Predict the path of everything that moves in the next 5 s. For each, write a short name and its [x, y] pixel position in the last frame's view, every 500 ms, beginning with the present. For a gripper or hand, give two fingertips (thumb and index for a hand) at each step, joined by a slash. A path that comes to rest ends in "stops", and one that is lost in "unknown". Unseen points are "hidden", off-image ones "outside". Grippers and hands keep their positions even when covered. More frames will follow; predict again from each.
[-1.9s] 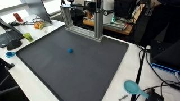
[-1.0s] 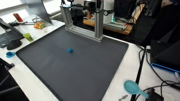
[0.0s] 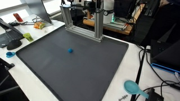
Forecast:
wooden dough roller: [89, 20] [89, 20] [89, 20] [89, 20] [89, 20] [89, 20] [89, 20] [89, 20] [88, 20] [85, 20] [78, 22]
gripper: [80, 2]/[91, 5] outside/[90, 2] outside/[91, 2] [82, 2]/[92, 5] [84, 4]/[93, 7] [84, 5]/[93, 7] [84, 5]/[92, 7] [86, 6]/[90, 7] [86, 6]/[90, 7] [82, 5]/[87, 6] [75, 5]/[80, 6]

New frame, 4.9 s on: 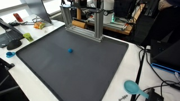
wooden dough roller: [79, 20] [72, 29] [70, 34] [69, 37] [70, 43] [70, 45] [69, 46] [68, 47] stops
gripper: [76, 4]/[81, 5] [67, 13]/[72, 14] [65, 21]/[69, 22] [65, 22]/[69, 24] [66, 30]/[70, 32] [66, 33]/[70, 35] [65, 33]/[69, 35] [65, 35]/[68, 37] [64, 35]/[68, 38] stops

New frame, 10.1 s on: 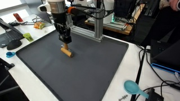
wooden dough roller: [67, 50] [67, 50] [68, 49] [69, 49] [69, 49] [68, 50] [68, 50] [68, 50] [69, 50] [69, 49] [70, 47]
human hand: [177, 4]/[175, 10] [177, 4]/[175, 9] [177, 4]/[175, 9] [178, 3]/[176, 7] [179, 2]/[177, 6] outside outside outside outside outside outside
gripper: [63, 38]/[67, 41] [63, 38]/[67, 40] [64, 37]/[68, 40] [66, 36]/[70, 39] [64, 38]/[68, 40] [62, 39]/[66, 41] [63, 38]/[68, 40] [64, 39]/[68, 40] [64, 39]/[69, 40] [65, 38]/[70, 40] [67, 36]/[72, 38]

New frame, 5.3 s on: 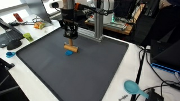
wooden dough roller: [71, 46] [69, 41] [68, 37] [66, 36] [67, 37] [68, 38] [69, 42] [69, 46] [68, 49] stops
gripper: [68, 35]/[73, 36] [67, 30]/[72, 32] [63, 22]/[66, 23] [62, 19]/[63, 21] [67, 21]/[64, 23] [67, 21]/[63, 23] [69, 26]/[66, 29] [67, 33]/[63, 36] [66, 36]/[63, 40] [66, 38]/[63, 41] [66, 38]/[63, 41]

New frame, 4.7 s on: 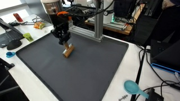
wooden dough roller: [68, 50] [68, 50] [68, 50] [67, 50] [66, 49] [65, 49] [63, 48] [62, 48] [62, 48] [62, 47] [67, 47]
gripper: [66, 38]/[63, 41] [67, 38]/[63, 42] [65, 38]/[62, 41] [65, 38]/[61, 41] [64, 38]/[60, 41] [63, 37]/[59, 41] [62, 37]/[57, 40] [61, 38]/[57, 41] [60, 37]/[56, 40] [61, 34]/[56, 37] [66, 33]/[62, 37]

